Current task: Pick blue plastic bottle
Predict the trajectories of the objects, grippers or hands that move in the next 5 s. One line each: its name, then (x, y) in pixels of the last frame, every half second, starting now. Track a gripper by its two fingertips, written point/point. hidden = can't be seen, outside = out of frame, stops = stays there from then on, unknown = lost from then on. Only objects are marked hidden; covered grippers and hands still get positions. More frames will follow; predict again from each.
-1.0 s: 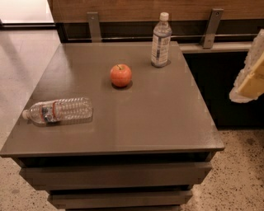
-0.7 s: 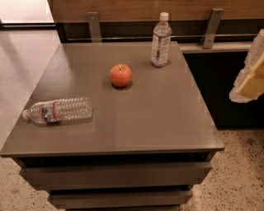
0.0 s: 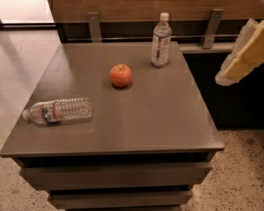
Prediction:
robot gripper: (220, 82)/(256, 10) (203, 75)/(229, 3) (189, 77)/(204, 7) (185, 73)/(200, 13) (182, 69)/(197, 18) (177, 67)/(193, 23) (172, 67)/(188, 29) (166, 66)/(185, 32) (161, 63)/(182, 32) (156, 59)/(180, 30) (153, 57)/(177, 30)

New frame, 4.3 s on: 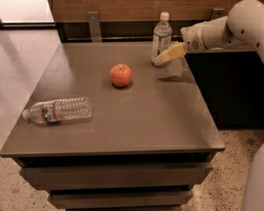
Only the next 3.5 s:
blue-labelled plastic bottle: (161, 42) (161, 42) (161, 42) (161, 42) (162, 41) (164, 40) (165, 34) (165, 27)
robot gripper: (158, 60)/(181, 30) (154, 58)/(178, 30) (151, 55)/(175, 30) (148, 52)/(169, 30) (150, 47)/(158, 35) (153, 45)/(159, 35) (153, 40)/(159, 30) (154, 31)/(160, 22)

